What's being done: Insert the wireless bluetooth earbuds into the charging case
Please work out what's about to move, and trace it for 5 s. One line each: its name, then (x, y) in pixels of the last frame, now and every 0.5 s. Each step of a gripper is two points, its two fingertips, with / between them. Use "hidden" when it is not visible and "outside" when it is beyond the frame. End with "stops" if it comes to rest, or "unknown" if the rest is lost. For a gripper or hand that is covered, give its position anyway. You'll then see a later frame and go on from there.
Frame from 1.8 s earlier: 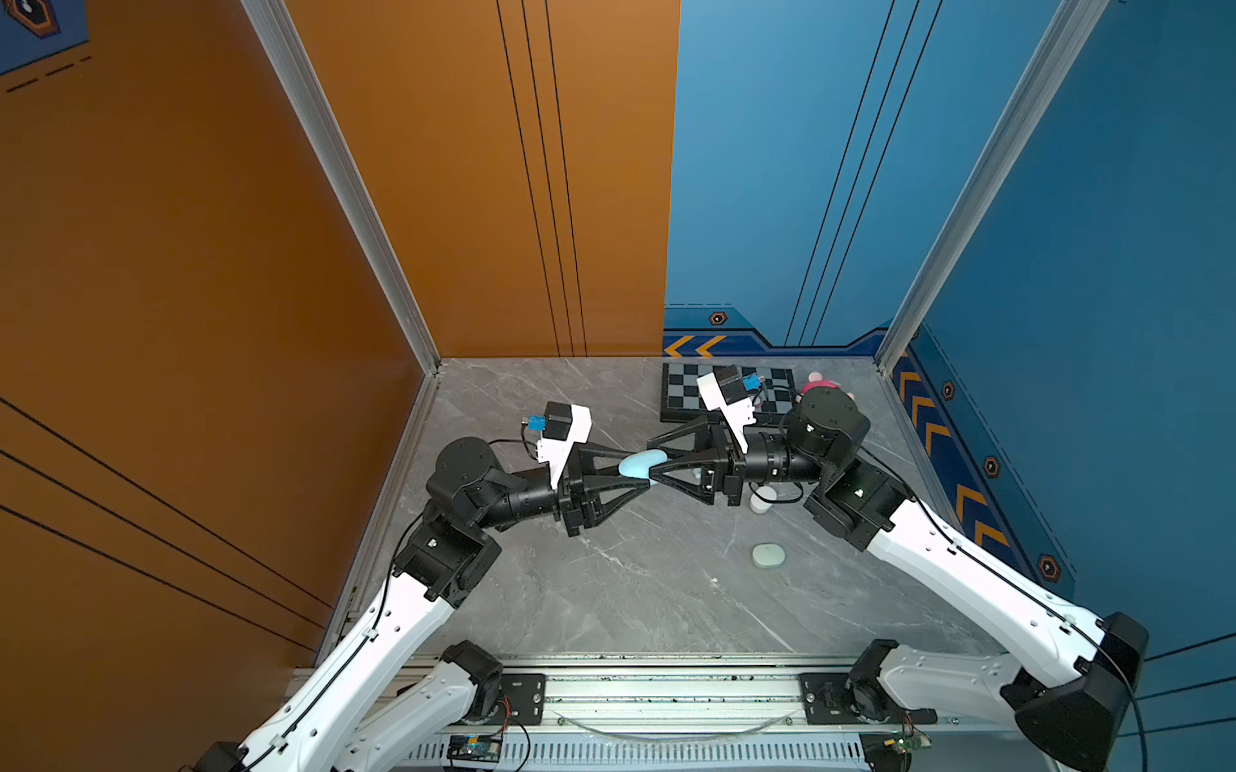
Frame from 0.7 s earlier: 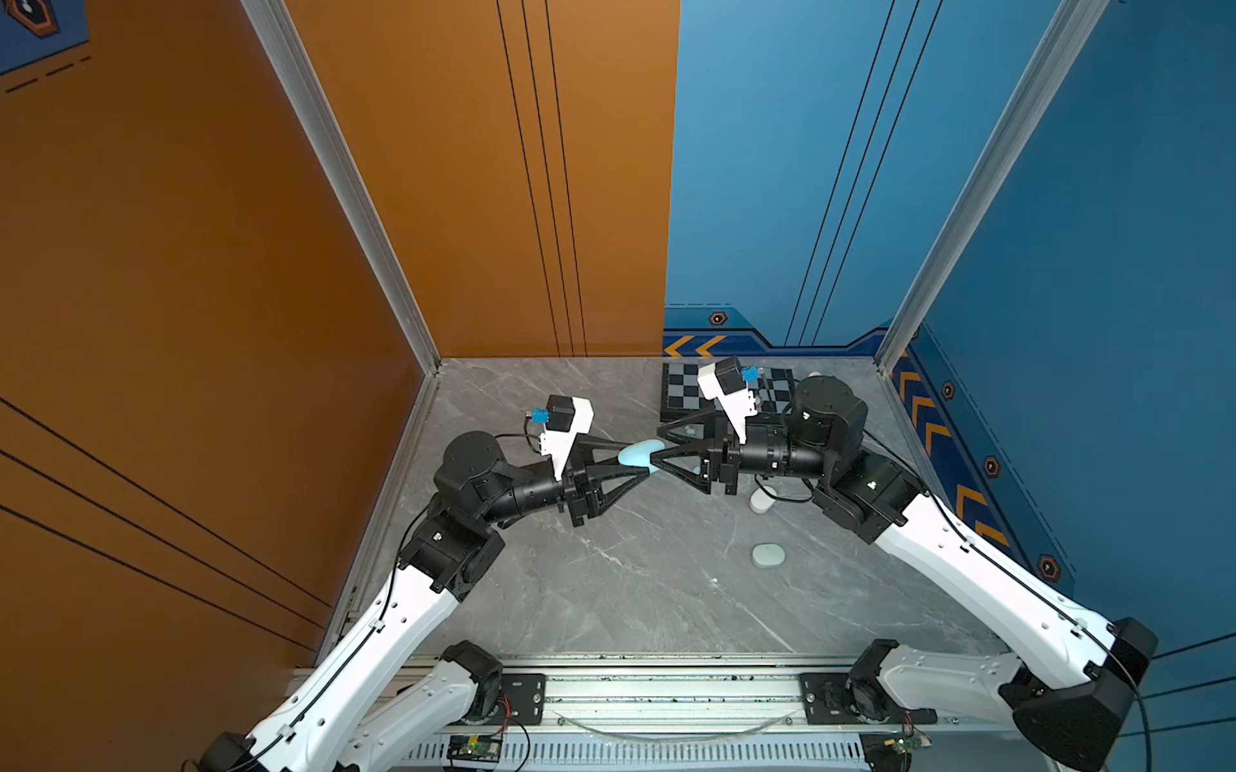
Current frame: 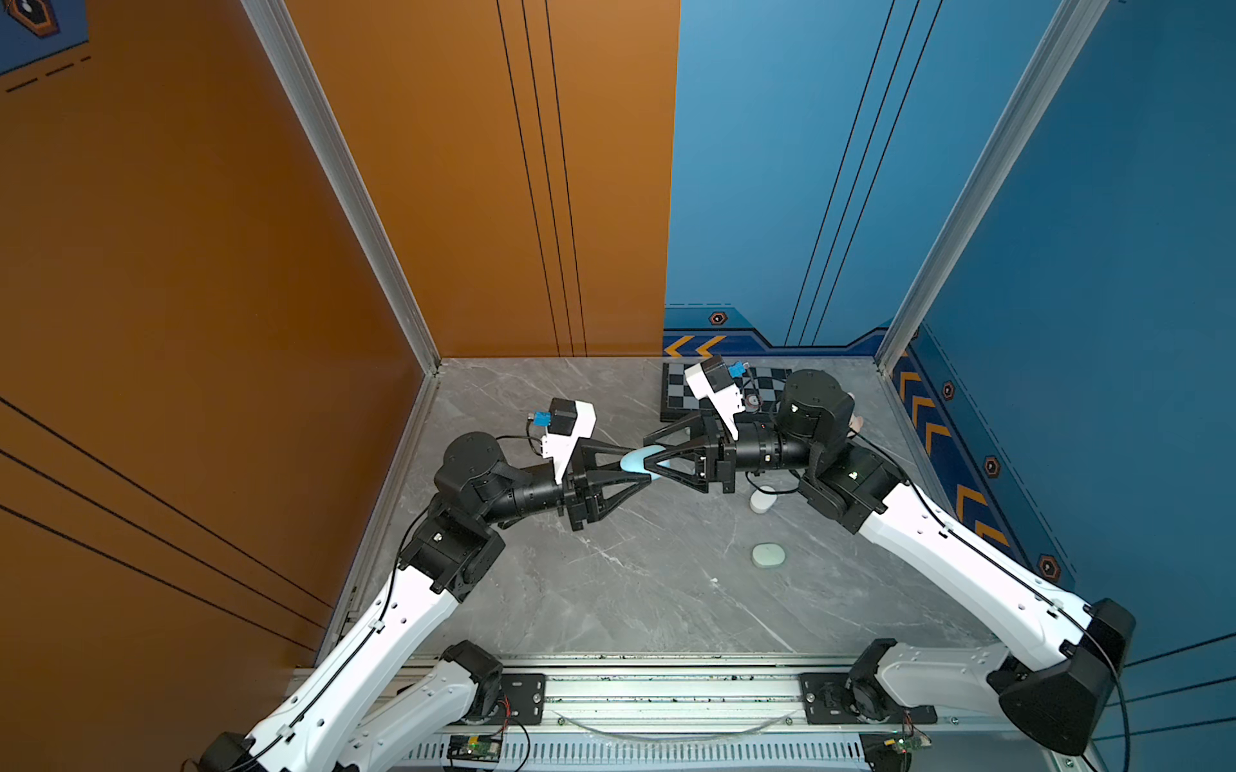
light blue charging case: (643, 461) (643, 461) (641, 461) (641, 461) (641, 461) (641, 461) (641, 461) (643, 461) (643, 460) (680, 517) (713, 577)
robot's left gripper: (643, 457)/(649, 479) (644, 460)/(650, 481) (642, 456)/(650, 482) (643, 455)/(651, 482) (643, 456)/(652, 484) (642, 458)/(652, 488) (641, 461)/(649, 485) (643, 463)/(650, 484) (644, 463)/(650, 483) (647, 471)/(648, 472) (615, 434)/(644, 476)
robot's right gripper: (645, 462)/(645, 443) (644, 465)/(642, 450) (642, 459)/(642, 444) (642, 456)/(641, 441) (642, 456)/(641, 441) (641, 454)/(641, 440) (641, 455)/(641, 441) (640, 456)/(640, 442) (652, 466)/(653, 438) (656, 462)/(662, 434) (666, 464)/(683, 445)

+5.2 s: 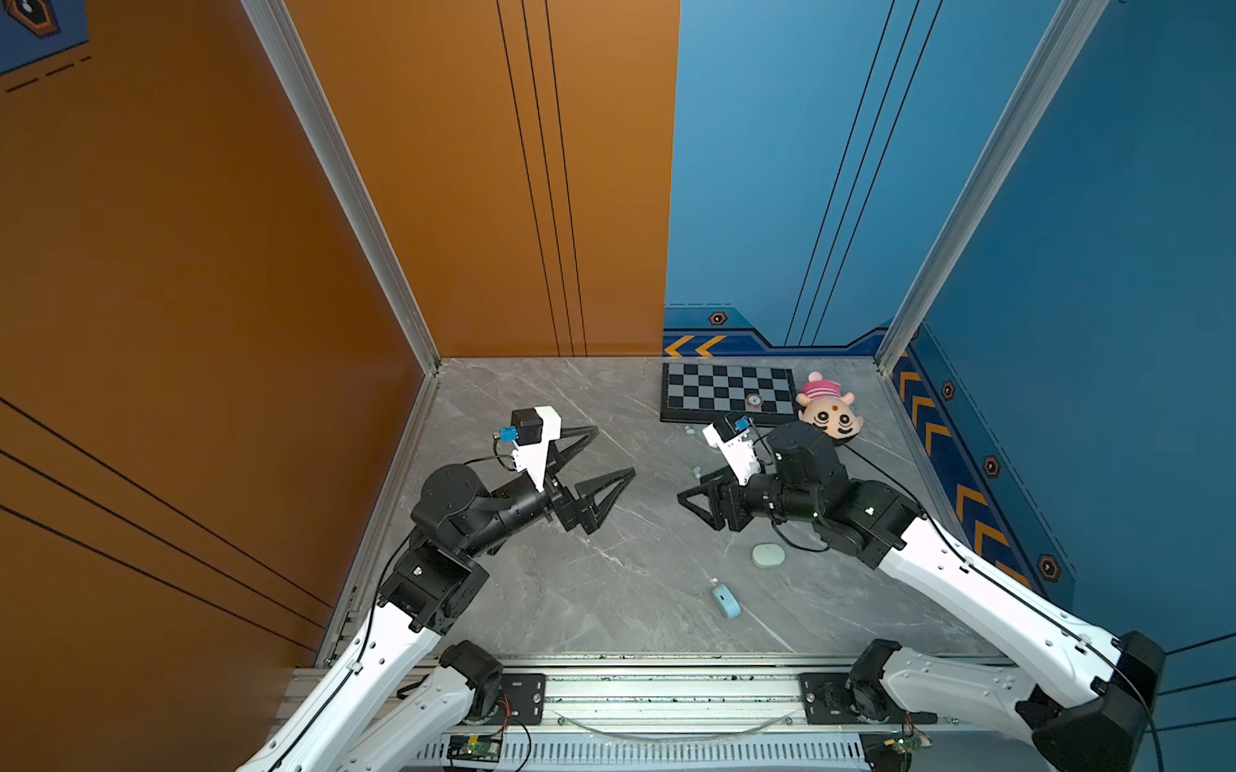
light blue charging case: (726, 600) (725, 602) (724, 602) (724, 601) (723, 597) (702, 549) (664, 467) (661, 477) (658, 490) stops
robot's left gripper: (598, 431)/(632, 471) (583, 444)/(620, 478) (570, 481)/(607, 508) (580, 488)/(615, 517) (585, 492)/(620, 527) (599, 496)/(633, 536) (648, 506)/(667, 555) (648, 484)/(672, 526) (655, 486)/(671, 515) (656, 485)/(667, 504) (652, 481)/(665, 502)
robot's right gripper: (679, 499)/(700, 483) (693, 579)/(719, 564) (711, 593)/(744, 582) (712, 603)/(744, 595) (715, 601)/(729, 598) (683, 524)/(694, 525) (656, 455)/(663, 462) (654, 463)/(661, 473) (651, 471)/(658, 481) (645, 480)/(652, 490) (641, 477)/(647, 487)

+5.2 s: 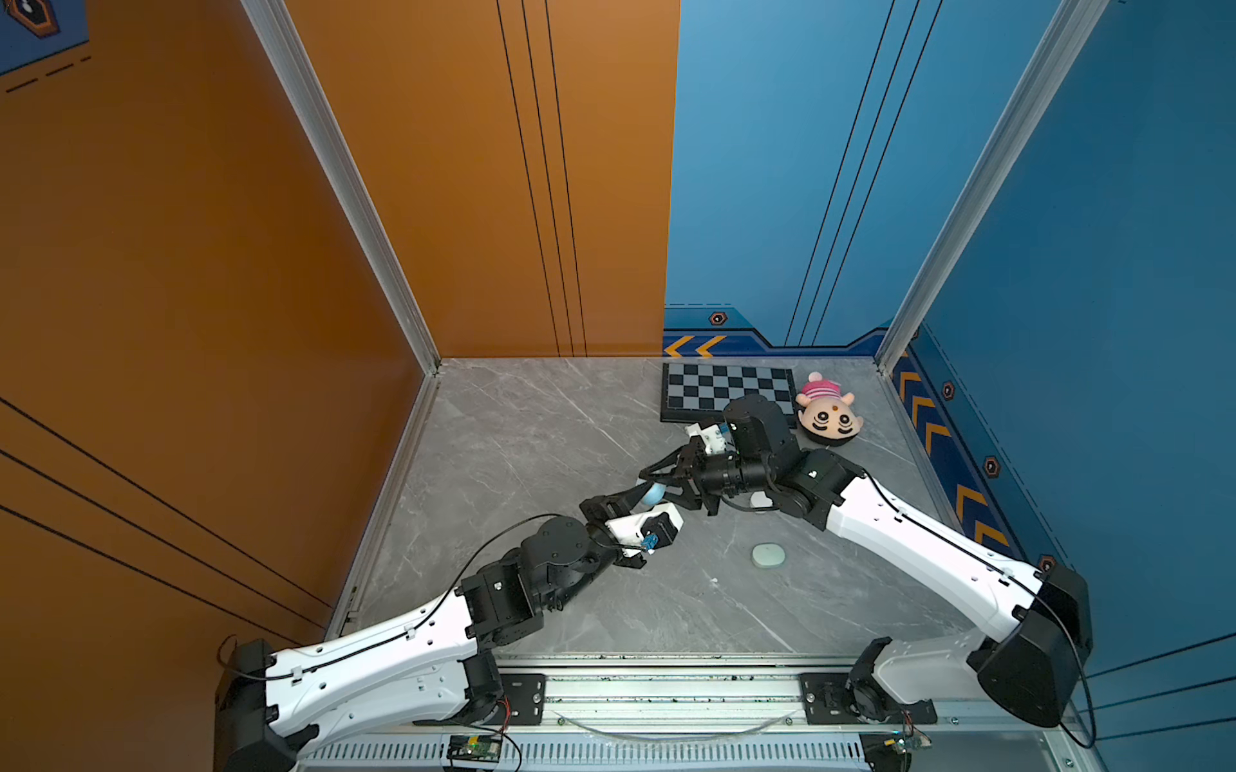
light blue charging case: (651, 496) (650, 491) (648, 486) (639, 479) (624, 466) (632, 480) (633, 484) (632, 484) (630, 482) (642, 493) (643, 509)
robot's left gripper: (652, 482)/(663, 501) (651, 479)/(658, 493) (648, 472)/(656, 486) (631, 469)/(641, 480) (609, 453)/(614, 452) (619, 472)/(621, 467) (620, 474)/(622, 469) (620, 474)/(622, 469) (597, 468)/(605, 469) (601, 486)/(614, 524) (634, 501)/(642, 538)
robot's right gripper: (641, 478)/(647, 489) (639, 475)/(644, 487) (650, 451)/(660, 478) (719, 434)/(732, 429) (680, 533)/(689, 485) (654, 514)/(663, 466) (636, 502)/(642, 466) (635, 497)/(638, 473) (632, 496)/(635, 472) (648, 508)/(647, 485) (651, 522)/(649, 500)

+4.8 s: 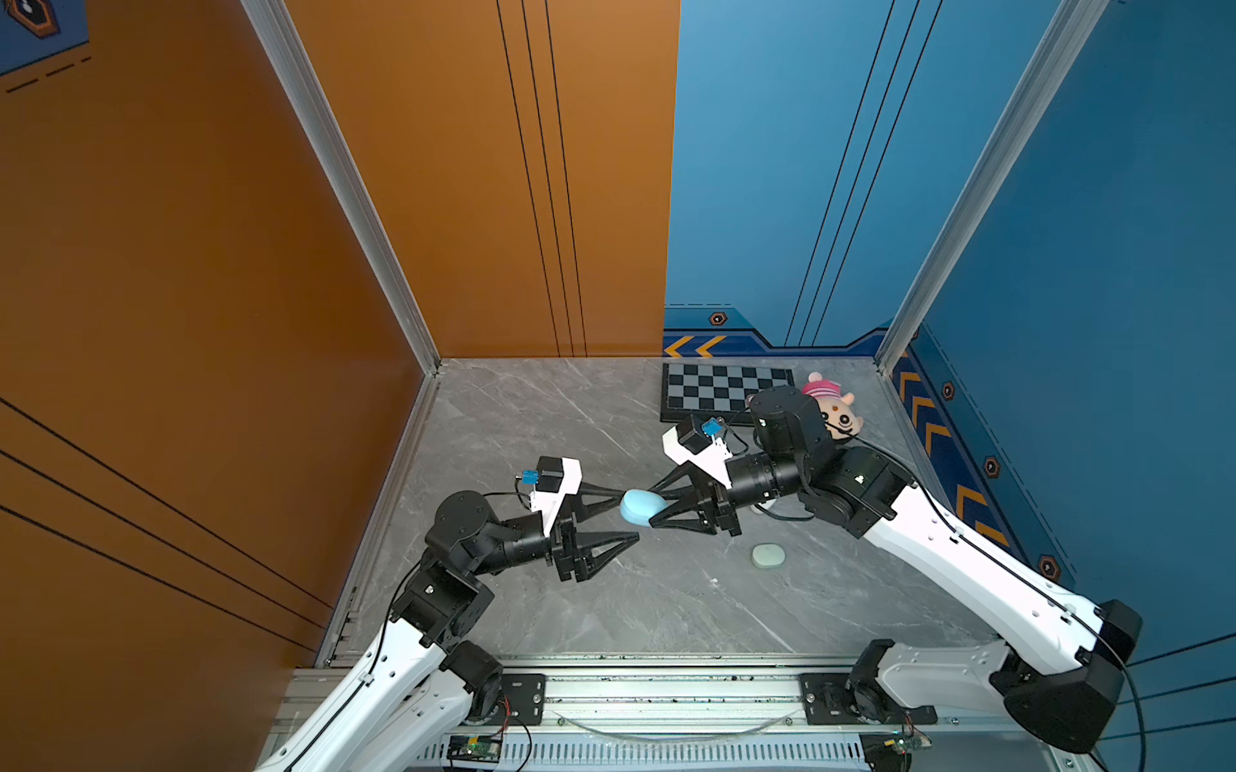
robot's left gripper: (627, 497)/(637, 536) (637, 501)/(645, 537) (639, 509)/(644, 532) (640, 509)/(645, 532) (641, 512)/(646, 535) (641, 511)/(647, 532) (641, 502)/(649, 531) (619, 488)/(638, 531) (623, 489)/(633, 507) (627, 493)/(629, 498) (612, 481)/(616, 484)
robot's right gripper: (651, 519)/(649, 498) (648, 526)/(646, 504) (647, 529)/(644, 507) (646, 524)/(646, 495) (645, 499)/(650, 467) (652, 495)/(654, 480) (654, 487)/(655, 483) (657, 486)/(658, 482) (645, 504)/(646, 499) (644, 507)/(647, 488) (685, 429)/(703, 425)

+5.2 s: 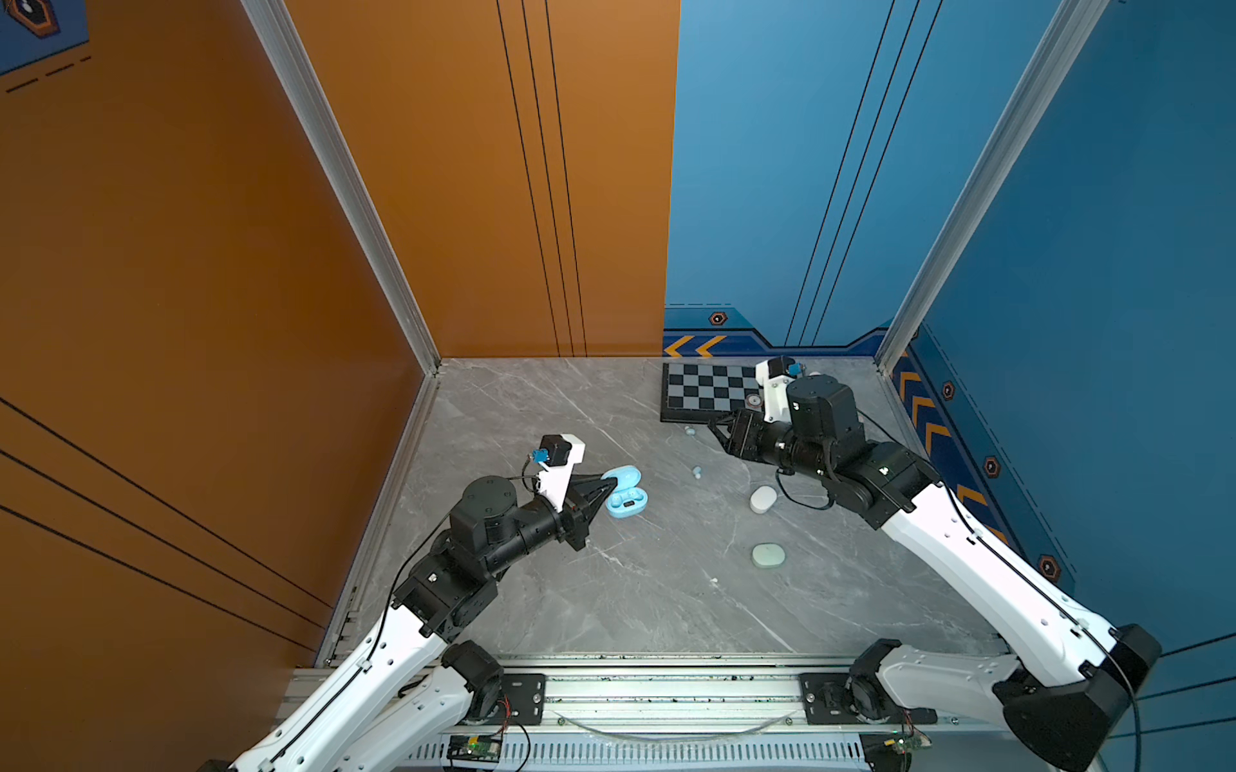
light blue charging case: (624, 492) (625, 492) (625, 493) (621, 490) (619, 488) (611, 486) (598, 485) (591, 486) (590, 489) (589, 492) (590, 503)
light blue earbud: (689, 430) hidden hidden hidden hidden hidden hidden hidden hidden (689, 564) (689, 564)
robot's left gripper: (612, 478)/(615, 481) (611, 484)/(614, 486) (613, 482)/(616, 484) (608, 479)/(611, 481) (607, 477)/(610, 479) (603, 474)/(606, 475) (592, 470)/(596, 471) (571, 473)/(574, 475) (576, 481)/(579, 483) (575, 479)/(579, 481) (578, 493)/(582, 495)
robot's right gripper: (710, 423)/(728, 427) (696, 452)/(716, 461) (686, 444)/(703, 450) (686, 434)/(703, 438) (684, 428)/(700, 431) (688, 432)/(696, 432) (673, 470)/(681, 467) (668, 548)/(674, 541) (673, 548)/(684, 534) (716, 486)/(734, 487) (701, 534)/(722, 546)

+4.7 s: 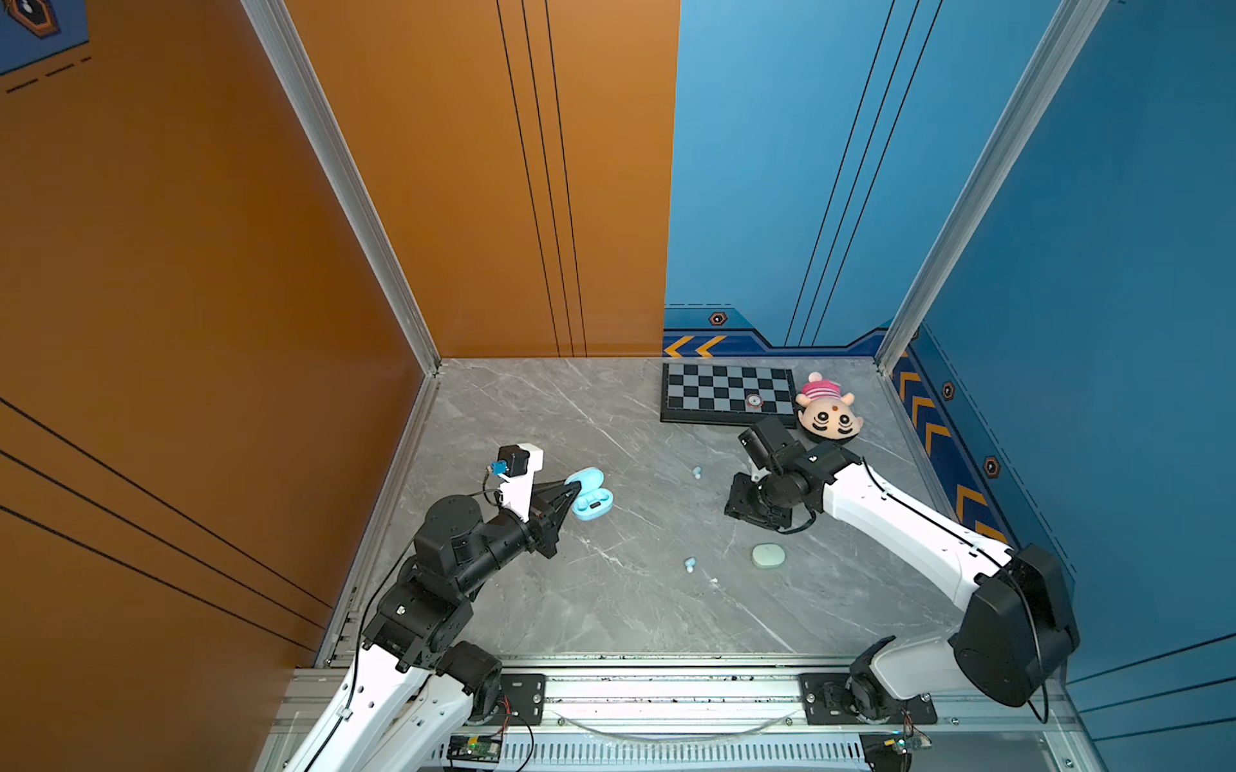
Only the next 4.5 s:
light blue charging case: (589, 494) (591, 506) (591, 509) (589, 508) (589, 508) (591, 508) (609, 491) (630, 477) (641, 467) (643, 467)
light blue earbud: (689, 564) (689, 564) (689, 564) (689, 563) (688, 561) (688, 558) (693, 486) (683, 466) (667, 470) (660, 470)
robot's left gripper: (576, 482)/(579, 484) (578, 495)/(582, 497) (578, 497)/(581, 499) (577, 497)/(580, 499) (576, 497)/(580, 498) (577, 496)/(580, 498) (596, 481)/(599, 483) (620, 463)/(623, 466) (632, 450)/(634, 453) (634, 450)/(637, 453)
robot's right gripper: (726, 511)/(745, 517) (692, 537)/(713, 551) (682, 556)/(701, 570) (682, 558)/(696, 567) (684, 556)/(693, 561) (687, 555)/(692, 558) (689, 479)/(693, 482) (682, 451)/(684, 452) (662, 462)/(663, 463) (658, 462)/(659, 463)

